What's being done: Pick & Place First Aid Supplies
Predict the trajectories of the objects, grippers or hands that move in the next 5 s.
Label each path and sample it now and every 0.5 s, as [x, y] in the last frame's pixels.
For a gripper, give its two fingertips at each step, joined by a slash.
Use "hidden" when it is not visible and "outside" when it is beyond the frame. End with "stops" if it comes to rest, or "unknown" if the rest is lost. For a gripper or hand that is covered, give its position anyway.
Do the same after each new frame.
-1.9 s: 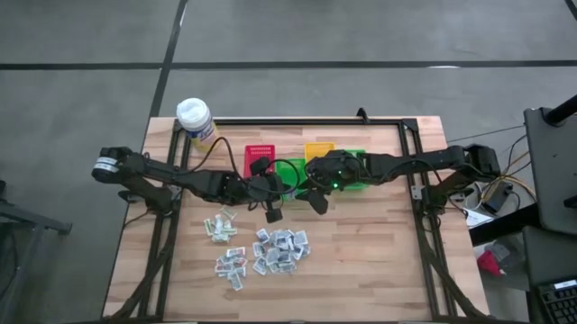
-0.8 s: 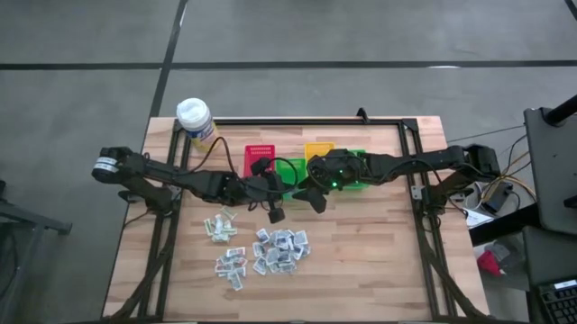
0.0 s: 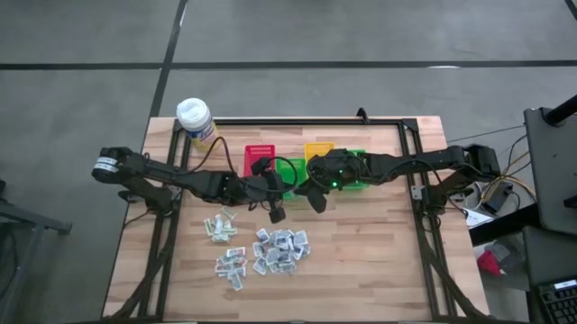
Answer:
robot's left gripper: [292, 184]/[292, 184] [292, 185]/[292, 185] [287, 178]/[290, 186] [275, 188]/[278, 195] [273, 191]/[276, 197] [263, 183]/[267, 190] [254, 180]/[257, 186] [246, 179]/[249, 185] [246, 179]/[249, 185] [246, 180]/[250, 186] [246, 185]/[249, 191]
robot's right gripper: [294, 191]/[295, 190] [296, 192]/[296, 192] [304, 187]/[304, 187] [313, 167]/[313, 167] [321, 156]/[321, 156] [315, 161]/[315, 161] [315, 162]/[315, 162] [316, 162]/[316, 162] [319, 162]/[320, 158] [319, 161]/[321, 157] [315, 198]/[315, 194]

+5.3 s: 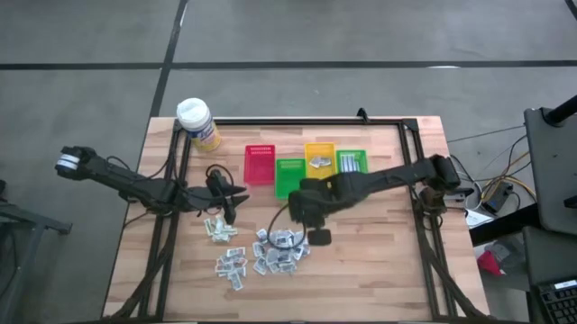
robot's left gripper: [246, 189]/[248, 195] [246, 196]/[248, 203] [242, 199]/[243, 206] [238, 202]/[239, 210] stops
robot's right gripper: [303, 220]/[303, 215] [301, 238]/[300, 232] [300, 245]/[299, 235] [297, 237]/[297, 228] [299, 238]/[299, 229] [302, 238]/[302, 231] [302, 236]/[302, 232] [303, 235]/[303, 232] [308, 233]/[308, 230] [309, 229]/[309, 227] [315, 218]/[315, 217]

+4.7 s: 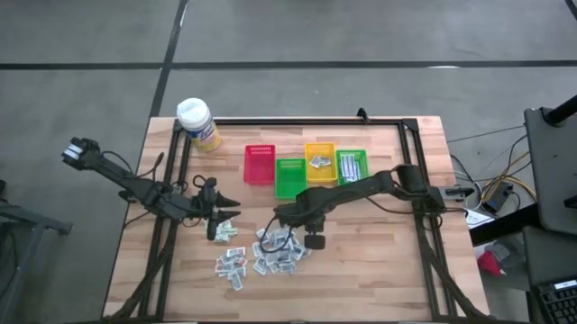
small white sachet: [302, 229] hidden hidden hidden hidden [316, 164] [316, 165] [316, 166] [316, 168] hidden hidden
robot's right gripper: [314, 226]/[314, 224] [315, 205]/[315, 204] [321, 162]/[321, 161] [321, 146]/[321, 145] [319, 149]/[320, 148] [320, 155]/[321, 154] [319, 157]/[320, 156] [318, 162]/[318, 161] [318, 164]/[319, 163] [318, 164]/[319, 161] [316, 162]/[318, 156]

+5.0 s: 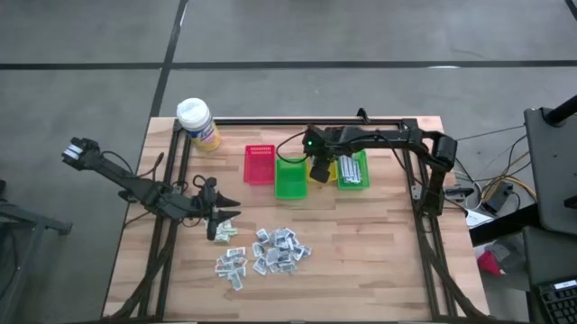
robot's right gripper: [316, 162]/[318, 156] [310, 160]/[311, 156] [303, 178]/[304, 176] [304, 205]/[304, 203] [308, 228]/[307, 226] [307, 242]/[307, 237] [309, 247]/[310, 239] stops

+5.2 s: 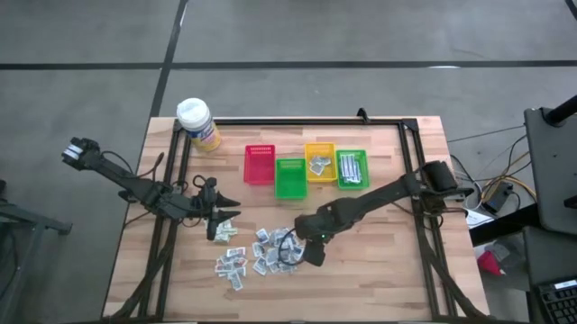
small white sachet: [305, 250] [303, 248] [301, 247] [300, 246] [300, 246] [299, 246] [299, 246] [299, 244] stops
robot's right gripper: [309, 250]/[311, 242] [308, 252]/[311, 244] [305, 251]/[307, 243] [306, 248]/[308, 242] [307, 246]/[308, 241] [315, 242]/[316, 238] [318, 238]/[319, 234] [318, 239]/[319, 232] [316, 236]/[318, 228] [313, 238]/[314, 230] [311, 237]/[312, 231]

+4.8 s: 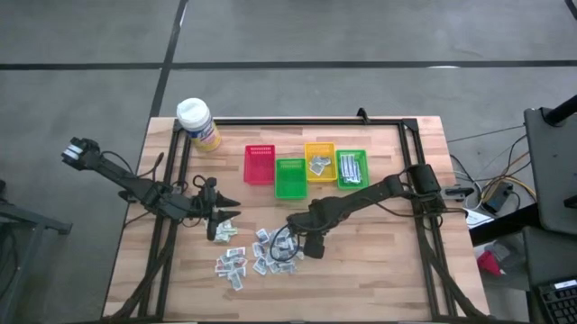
small white sachet: [299, 240] [300, 239] [300, 238] [300, 236] [299, 231] hidden hidden hidden [320, 154] [318, 159] [318, 161]
robot's right gripper: [311, 238]/[312, 231] [311, 235]/[312, 232] [312, 234]/[312, 233] [310, 231]/[310, 231] [302, 223]/[302, 223] [294, 189]/[294, 189] [301, 158]/[301, 158] [312, 143]/[312, 143] [318, 146]/[318, 146] [316, 154]/[316, 154] [315, 157]/[315, 157]

